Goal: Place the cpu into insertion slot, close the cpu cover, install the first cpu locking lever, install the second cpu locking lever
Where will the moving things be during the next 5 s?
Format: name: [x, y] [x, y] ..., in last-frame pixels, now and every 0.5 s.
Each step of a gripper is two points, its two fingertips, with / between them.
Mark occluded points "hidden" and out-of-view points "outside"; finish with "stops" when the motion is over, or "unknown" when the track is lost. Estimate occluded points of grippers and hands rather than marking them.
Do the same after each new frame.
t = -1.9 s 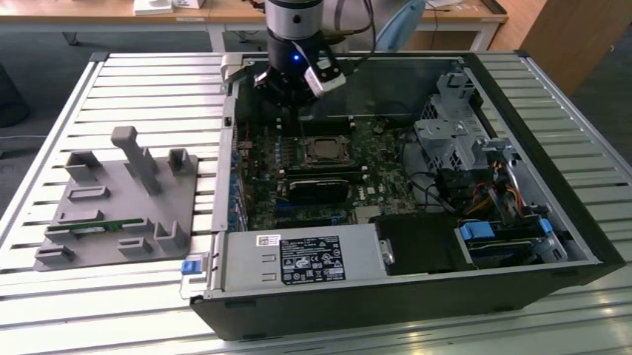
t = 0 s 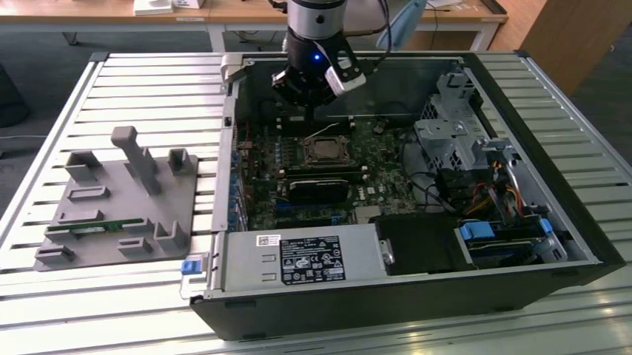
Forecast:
gripper: [308, 125]/[307, 125] [307, 123]/[307, 123] [308, 124]/[307, 124] [310, 126]/[309, 126] [311, 128]/[311, 128] [314, 129]/[314, 129] [317, 130]/[317, 130] [319, 130]/[319, 130] [321, 130]/[321, 130] stops

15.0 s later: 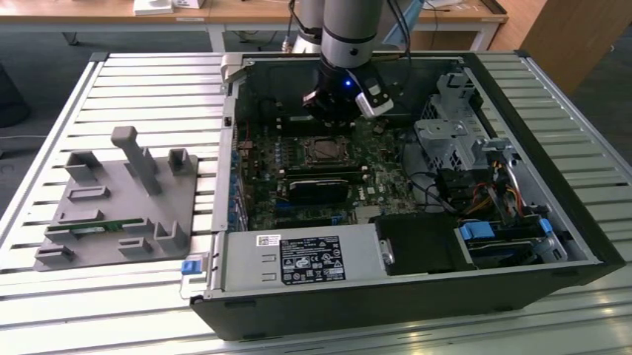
gripper: [332, 139]/[331, 139] [332, 140]/[332, 140] [333, 142]/[332, 142] [333, 144]/[333, 144] [333, 143]/[333, 143] [334, 139]/[334, 139] [334, 138]/[334, 138] [334, 136]/[334, 136] [335, 140]/[335, 140] [337, 146]/[336, 146] [338, 152]/[337, 152]

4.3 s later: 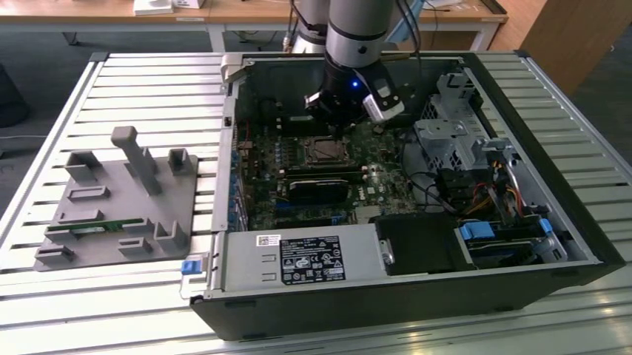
gripper: [336, 144]/[336, 144] [337, 150]/[337, 150] [338, 153]/[338, 153] [338, 155]/[338, 155] [338, 158]/[338, 158] [333, 159]/[333, 159] [326, 160]/[326, 160] [323, 161]/[323, 161] stops

